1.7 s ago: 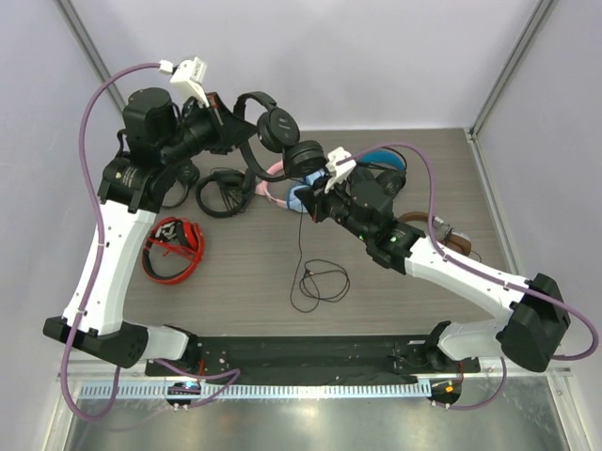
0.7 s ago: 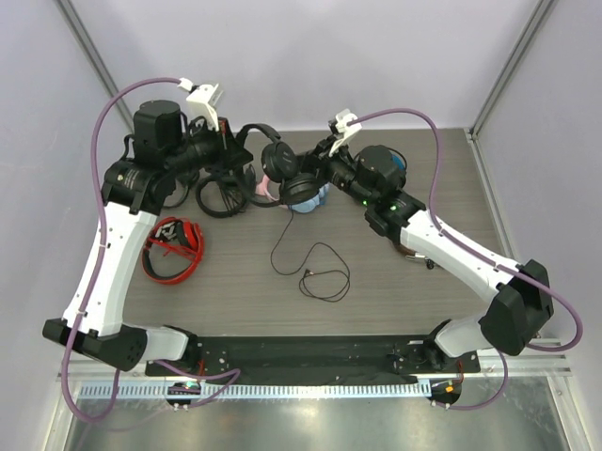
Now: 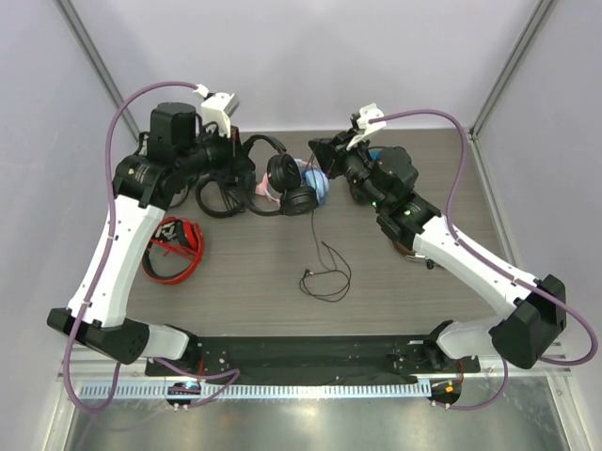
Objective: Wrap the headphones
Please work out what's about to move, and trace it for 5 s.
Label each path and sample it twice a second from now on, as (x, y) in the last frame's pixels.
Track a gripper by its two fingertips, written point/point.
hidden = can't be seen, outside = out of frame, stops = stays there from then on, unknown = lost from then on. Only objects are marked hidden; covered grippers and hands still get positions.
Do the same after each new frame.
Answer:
black wired headphones: (277, 178) (276, 176) (276, 175) (271, 157) (266, 140) (263, 129) (262, 129) (265, 136) (268, 137) (270, 130) (268, 131)
robot's left gripper: (254, 166)/(255, 166) (259, 168)/(260, 168) (253, 163)/(254, 164) (239, 135)/(240, 135) (226, 119)/(227, 119) (226, 118)/(227, 119) (223, 117)/(224, 118) (225, 128)/(226, 128) (237, 129)/(238, 129) (240, 117)/(241, 117) (233, 114)/(235, 114)
robot's right gripper: (313, 140)/(315, 139) (310, 123)/(315, 122) (311, 114)/(320, 113) (313, 193)/(329, 184) (286, 231)/(303, 214) (264, 221)/(271, 214) (303, 186)/(303, 186) (331, 150)/(332, 150) (335, 122)/(335, 122) (294, 177)/(294, 177) (262, 225)/(262, 225)

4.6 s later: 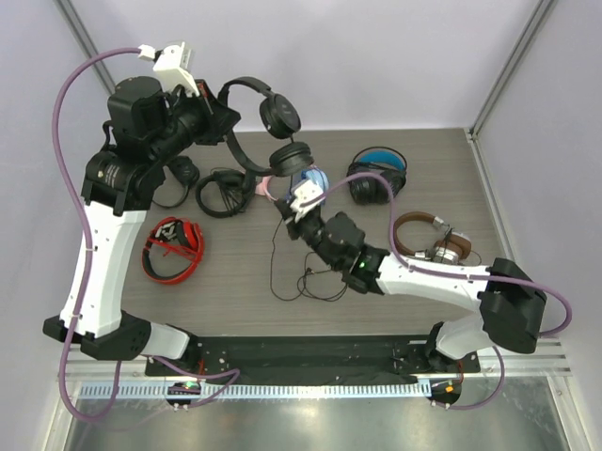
black wired headphones: (271, 128) (267, 132) (264, 136) (261, 141) (254, 141) (247, 134) (252, 137) (260, 141) (260, 141) (250, 132) (262, 129)
robot's left gripper: (238, 114)/(239, 114) (229, 116)/(230, 115) (218, 129)/(219, 128) (220, 136)/(222, 136) (211, 136)/(212, 135) (201, 129)/(202, 129) (205, 132)/(206, 132) (219, 138)/(220, 138) (225, 140)/(226, 140) (203, 135)/(205, 135) (217, 132)/(218, 131)
robot's right gripper: (278, 199)/(279, 199) (259, 230)/(259, 230) (249, 240)/(249, 239) (253, 212)/(253, 212) (264, 201)/(264, 200) (288, 210)/(288, 209) (314, 183)/(314, 183) (292, 138)/(293, 137) (279, 121)/(279, 120) (274, 127)/(274, 127) (270, 130)/(270, 130)

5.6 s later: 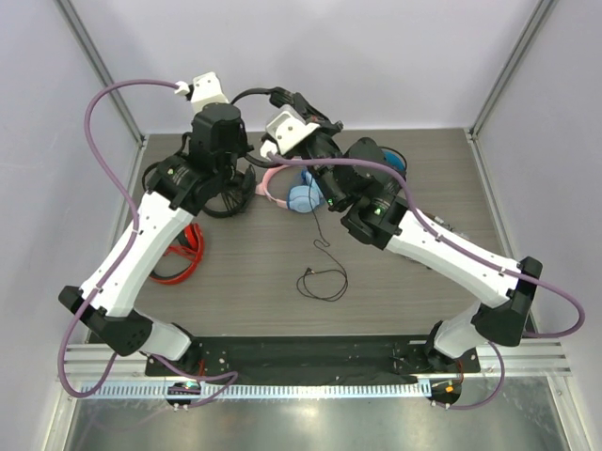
black wired headphones: (280, 128) (287, 133) (291, 139) (299, 146) (305, 151) (303, 150) (304, 149) (310, 146) (311, 140) (311, 122) (304, 112)
robot's left gripper: (236, 132)/(237, 132) (242, 134)/(243, 133) (246, 137)/(247, 137) (257, 142)/(259, 142) (264, 145)/(265, 145) (266, 133)/(267, 133) (269, 130)/(271, 131) (283, 128)/(284, 129) (281, 118)/(283, 118) (277, 109)/(278, 109) (261, 104)/(262, 104)
robot's right gripper: (293, 95)/(294, 94) (291, 85)/(295, 81) (292, 68)/(300, 60) (295, 52)/(303, 45) (295, 61)/(296, 60) (296, 65)/(296, 64) (304, 79)/(306, 78) (309, 100)/(312, 99) (306, 123)/(307, 123) (309, 156)/(309, 156) (297, 186)/(297, 186)

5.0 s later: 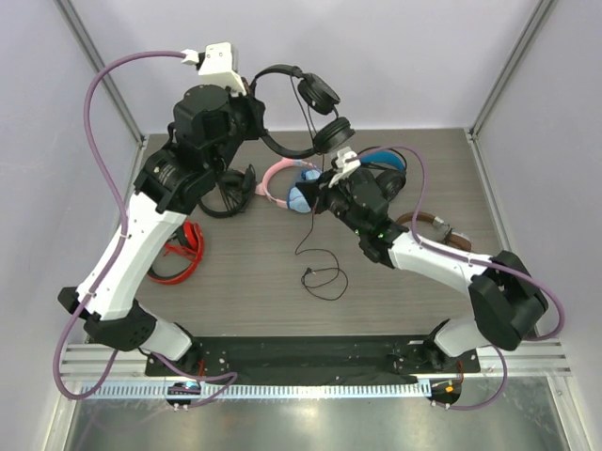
black wired headphones: (304, 112) (302, 113) (304, 121) (303, 134) (303, 136) (305, 143) (306, 148) (309, 149) (311, 150) (312, 144) (312, 134)
robot's left gripper: (262, 104)/(264, 104) (256, 107)/(258, 106) (258, 116)/(259, 116) (258, 128)/(260, 128) (260, 130)/(262, 130) (266, 136)/(268, 136) (268, 138)/(269, 138) (272, 140)/(274, 141) (276, 142)/(277, 142) (277, 128)/(278, 128) (274, 118)/(276, 118)
robot's right gripper: (298, 183)/(298, 183) (298, 215)/(298, 215) (294, 241)/(294, 241) (315, 203)/(315, 203) (319, 167)/(319, 167) (323, 112)/(323, 112) (325, 83)/(326, 82) (329, 77)/(330, 77) (330, 78)/(331, 77) (318, 118)/(319, 117) (315, 141)/(315, 141)

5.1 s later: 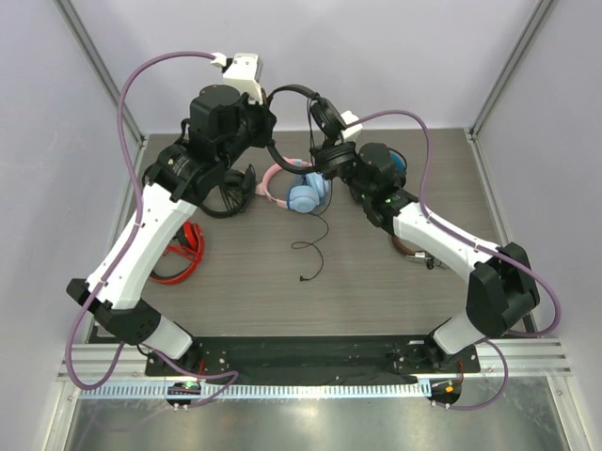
black wired headphones: (312, 131) (310, 141) (311, 145) (311, 142) (311, 142) (310, 142) (313, 142) (304, 129) (300, 127) (298, 128) (295, 121)
robot's left gripper: (274, 117)/(275, 117) (273, 120)/(275, 120) (276, 126)/(277, 126) (276, 123)/(277, 123) (276, 122)/(278, 122) (275, 124)/(276, 124) (277, 126)/(279, 126) (269, 120)/(270, 120) (264, 118)/(265, 118) (259, 121)/(261, 120) (256, 116)/(257, 116)
robot's right gripper: (312, 149)/(312, 149) (307, 176)/(308, 176) (308, 183)/(308, 183) (307, 183)/(309, 182) (308, 184)/(308, 184) (313, 182)/(313, 182) (320, 177)/(321, 177) (319, 174)/(319, 174) (308, 187)/(308, 187) (298, 210)/(298, 210) (305, 216)/(306, 216)

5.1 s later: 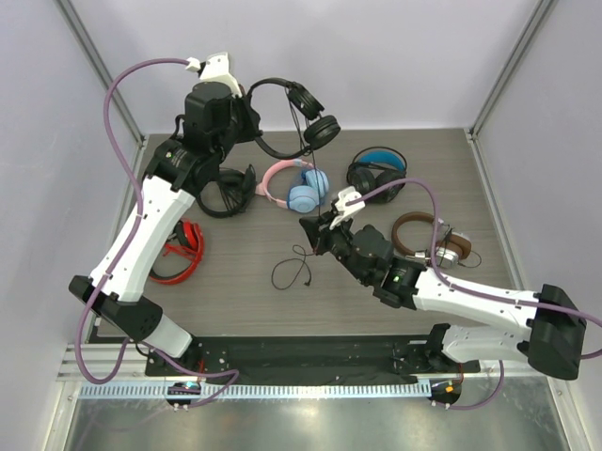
black wired headphones: (294, 118) (293, 117) (292, 116) (284, 113) (286, 115) (287, 118) (289, 122) (286, 116) (279, 109) (272, 106) (269, 107)
robot's left gripper: (256, 115)/(257, 115) (255, 114)/(256, 113) (253, 113)/(254, 113) (246, 111)/(247, 111) (246, 113)/(247, 113) (250, 116)/(252, 116) (252, 120)/(254, 120) (256, 117)/(257, 117) (247, 109)/(248, 108) (237, 109)/(238, 108) (232, 114)/(233, 113)
robot's right gripper: (301, 219)/(302, 219) (298, 229)/(298, 228) (350, 201)/(351, 201) (349, 185)/(350, 184) (357, 166)/(357, 166) (364, 110)/(365, 110) (358, 100)/(359, 100) (344, 131)/(345, 131) (336, 171)/(336, 171) (318, 196)/(319, 196) (306, 210)/(307, 210)

